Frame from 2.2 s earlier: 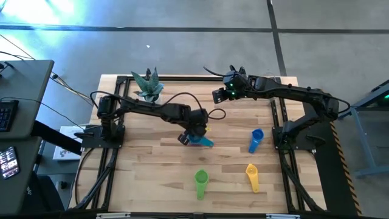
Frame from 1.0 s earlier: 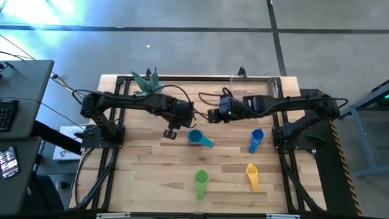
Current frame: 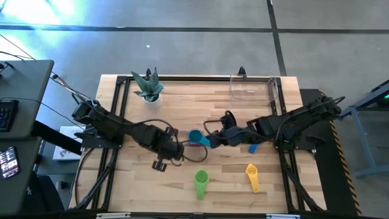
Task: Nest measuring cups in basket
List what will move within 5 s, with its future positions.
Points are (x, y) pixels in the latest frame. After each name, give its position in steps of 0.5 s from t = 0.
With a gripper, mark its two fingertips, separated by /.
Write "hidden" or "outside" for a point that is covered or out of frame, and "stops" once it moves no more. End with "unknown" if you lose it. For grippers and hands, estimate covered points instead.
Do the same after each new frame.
green measuring cup: (201, 183) (201, 183) (201, 183) (200, 184) (198, 183) (199, 182) (202, 171) (203, 150) (200, 131) (200, 128) (201, 133)
robot's left gripper: (173, 151)/(172, 153) (167, 162)/(167, 164) (168, 162)/(167, 164) (168, 162)/(167, 164) (168, 162)/(167, 164) (169, 161)/(168, 163) (166, 153)/(165, 155) (167, 128)/(167, 130) (166, 111)/(166, 113) stops
robot's right gripper: (206, 137)/(209, 136) (210, 157)/(213, 156) (206, 169)/(209, 168) (204, 176)/(207, 175) (204, 177)/(207, 176) (204, 177)/(204, 177) (206, 162)/(206, 162) (204, 141)/(204, 141) (199, 119)/(199, 119) (196, 119)/(196, 119) (197, 126)/(197, 126)

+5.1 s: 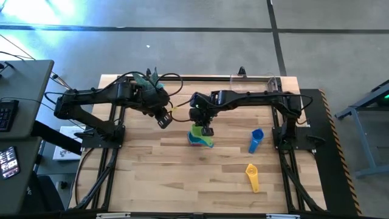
green measuring cup: (201, 134) (201, 136) (200, 137) (199, 138) (198, 139) stops
robot's right gripper: (196, 126)/(196, 126) (196, 130)/(196, 130) (195, 129)/(195, 129) (194, 129)/(194, 128) (195, 129)/(194, 127) (201, 135)/(202, 133) (202, 149)/(204, 147) (205, 160)/(208, 158) (212, 170)/(214, 169) (207, 157)/(209, 158) (206, 153)/(208, 153)

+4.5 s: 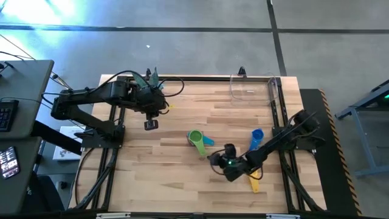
green measuring cup: (197, 141) (197, 141) (197, 141) (198, 141) (204, 139) (203, 139) (201, 140) (207, 135) stops
robot's left gripper: (161, 109)/(161, 111) (161, 109)/(161, 111) (161, 109)/(161, 111) (161, 109)/(161, 111) (161, 109)/(161, 111) (161, 109)/(161, 111) (161, 109)/(161, 111) (161, 109)/(161, 111) (163, 105)/(164, 107) (164, 100)/(165, 102) (164, 99)/(165, 101)
robot's right gripper: (207, 157)/(209, 158) (206, 153)/(208, 153) (203, 151)/(206, 152) (201, 150)/(204, 150) (200, 150)/(200, 150) (199, 150)/(199, 150) (199, 151)/(199, 151) (211, 146)/(211, 146) (213, 144)/(213, 144) (212, 143)/(212, 143) (210, 145)/(210, 145)

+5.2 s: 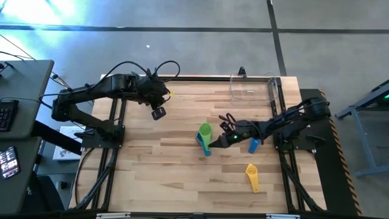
robot's right gripper: (208, 146)/(208, 146) (208, 149)/(208, 149) (208, 149)/(208, 149) (206, 148)/(206, 148) (206, 149)/(207, 149) (208, 150)/(209, 150) (210, 150)/(211, 150) (212, 137)/(214, 137) (226, 139)/(228, 140) (247, 134)/(249, 134) (252, 137)/(255, 137)

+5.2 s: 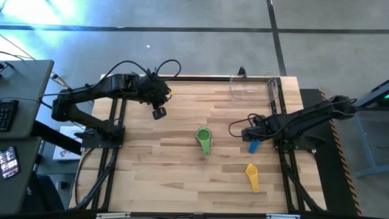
blue measuring cup: (256, 140) (255, 140) (249, 139) (239, 136) (218, 128) (207, 137) (207, 141) stops
robot's right gripper: (253, 137)/(256, 136) (251, 136)/(254, 135) (251, 137)/(251, 137) (234, 131)/(234, 131) (213, 124)/(213, 124) (200, 133)/(200, 133) (202, 136)/(202, 136) (201, 139)/(202, 138) (197, 140)/(200, 138) (194, 152)/(197, 150) (196, 152)/(199, 151)

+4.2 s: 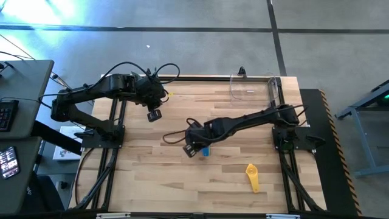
yellow measuring cup: (253, 177) (253, 177) (253, 177) (253, 177) (253, 177) (253, 177) (253, 177) (253, 177) (252, 177) (246, 171) (235, 154)
robot's right gripper: (194, 145)/(196, 144) (196, 150)/(198, 148) (198, 152)/(201, 150) (200, 151)/(202, 149) (222, 152)/(225, 149) (239, 159)/(242, 158) (250, 166)/(253, 165) (254, 168)/(258, 166) (255, 169)/(256, 169) (251, 166)/(251, 166) (238, 146)/(238, 146)

